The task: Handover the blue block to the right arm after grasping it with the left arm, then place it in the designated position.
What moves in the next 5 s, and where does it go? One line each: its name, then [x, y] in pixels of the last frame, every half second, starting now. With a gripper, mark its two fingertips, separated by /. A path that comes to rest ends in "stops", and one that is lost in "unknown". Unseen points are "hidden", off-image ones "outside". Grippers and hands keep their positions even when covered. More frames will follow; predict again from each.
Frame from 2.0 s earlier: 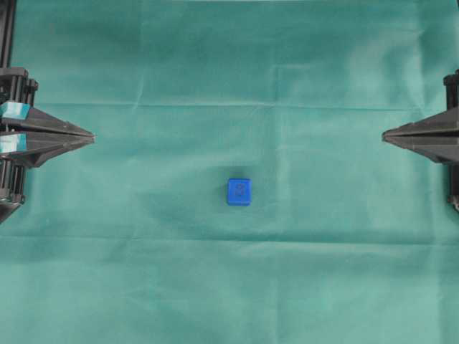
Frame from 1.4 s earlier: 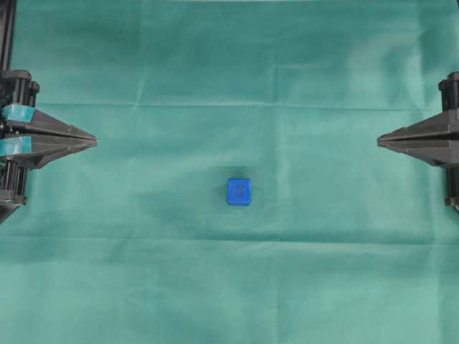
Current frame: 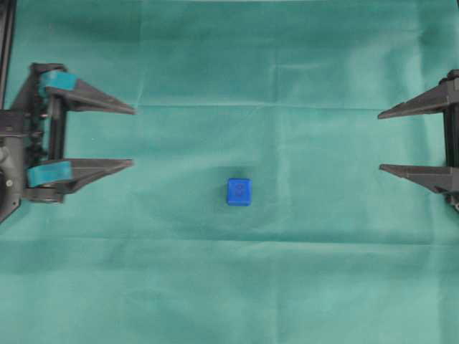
robot's left gripper: [138, 101]/[132, 172] [232, 102]/[230, 174] [251, 116]/[249, 185] [249, 130]/[248, 195] [250, 131]/[249, 196] [251, 132]/[249, 197] [251, 132]/[250, 197] [250, 142]/[250, 203] [252, 161]/[253, 214] [254, 168]/[255, 219] [255, 174]/[255, 222]
robot's right gripper: [388, 175]/[381, 111] [388, 175]/[381, 110] [388, 175]/[381, 111] [387, 175]/[380, 111] [385, 176]/[378, 112] [385, 176]/[378, 113] [385, 176]/[378, 113] [383, 176]/[376, 113] [380, 177]/[373, 115] stops

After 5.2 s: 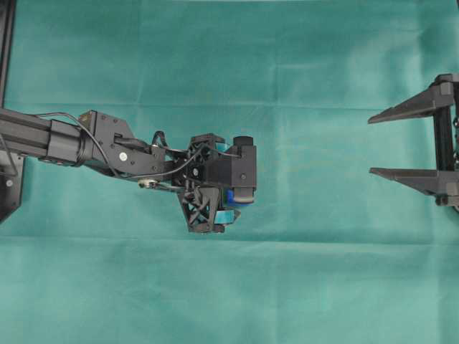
blue block: [239, 192] [238, 192] [237, 192] [233, 176] [229, 161] [227, 158] [227, 158] [227, 158] [222, 153] [214, 148] [210, 145]
robot's left gripper: [254, 174]/[255, 221] [253, 187]/[253, 209] [251, 186]/[251, 208] [249, 169]/[250, 195] [246, 147]/[246, 178] [242, 143]/[242, 174] [242, 143]/[242, 175] [242, 143]/[242, 174] [244, 139]/[243, 171] [221, 130]/[219, 163] [221, 130]/[220, 163]

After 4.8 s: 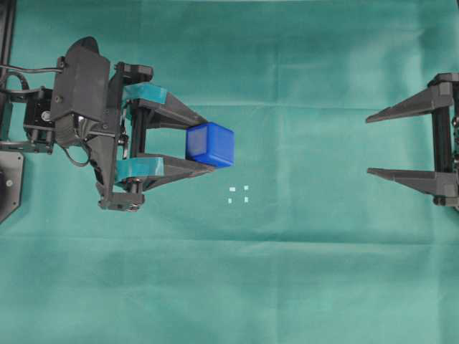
robot's right gripper: [375, 179]/[369, 116] [374, 174]/[370, 107] [372, 157]/[375, 104] [371, 148]/[377, 111] [371, 150]/[378, 113] [372, 153]/[380, 116] [371, 156]/[380, 119] [361, 159]/[365, 122] [312, 165]/[305, 130] [243, 164]/[225, 131] [211, 164]/[189, 132]

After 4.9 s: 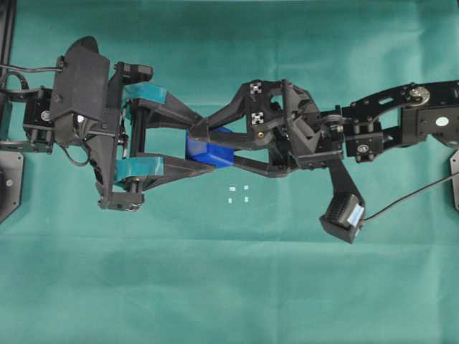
blue block: [210, 145] [209, 145] [209, 144] [209, 145] [212, 145] [247, 142] [262, 139] [264, 138] stops
robot's left gripper: [221, 130]/[220, 163] [221, 130]/[220, 163] [221, 130]/[219, 163] [221, 118]/[219, 178] [219, 114]/[217, 183] [192, 111]/[188, 181] [185, 111]/[181, 180] stops
robot's right gripper: [212, 164]/[189, 132] [209, 160]/[192, 136] [208, 158]/[193, 138] [208, 157]/[193, 137] [209, 157]/[194, 137] [242, 156]/[230, 135] [261, 153]/[252, 132] [261, 158]/[253, 118] [259, 160]/[257, 117] [260, 167]/[257, 123] [260, 166]/[258, 123]

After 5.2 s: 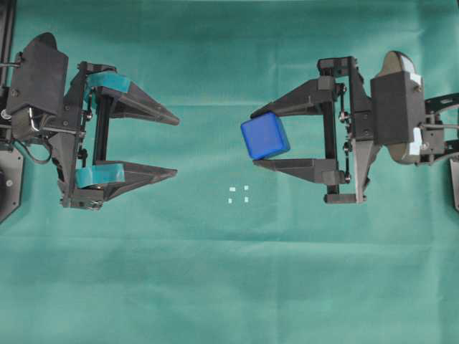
blue block: [265, 136] [265, 136] [265, 136] [266, 137] [273, 139] [283, 143] [277, 153] [258, 172] [240, 185] [229, 194] [226, 195]
robot's right gripper: [260, 167]/[258, 123] [260, 166]/[258, 123] [260, 166]/[258, 123] [261, 166]/[259, 123] [269, 168]/[270, 127] [279, 171]/[283, 132] [275, 177]/[278, 139] [252, 205]/[254, 170] [235, 212]/[237, 181] [226, 217]/[228, 187] [224, 218]/[226, 188]

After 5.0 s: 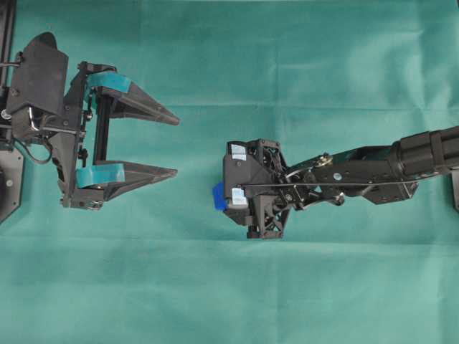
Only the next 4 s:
blue block: [226, 195] [225, 196] [242, 197] [248, 198] stops
robot's right gripper: [224, 218]/[226, 188] [223, 219]/[224, 190] [222, 227]/[224, 183] [221, 226]/[223, 183] [220, 209]/[225, 162] [239, 179]/[247, 126] [268, 158]/[276, 99] [282, 160]/[287, 99] [298, 168]/[299, 105]

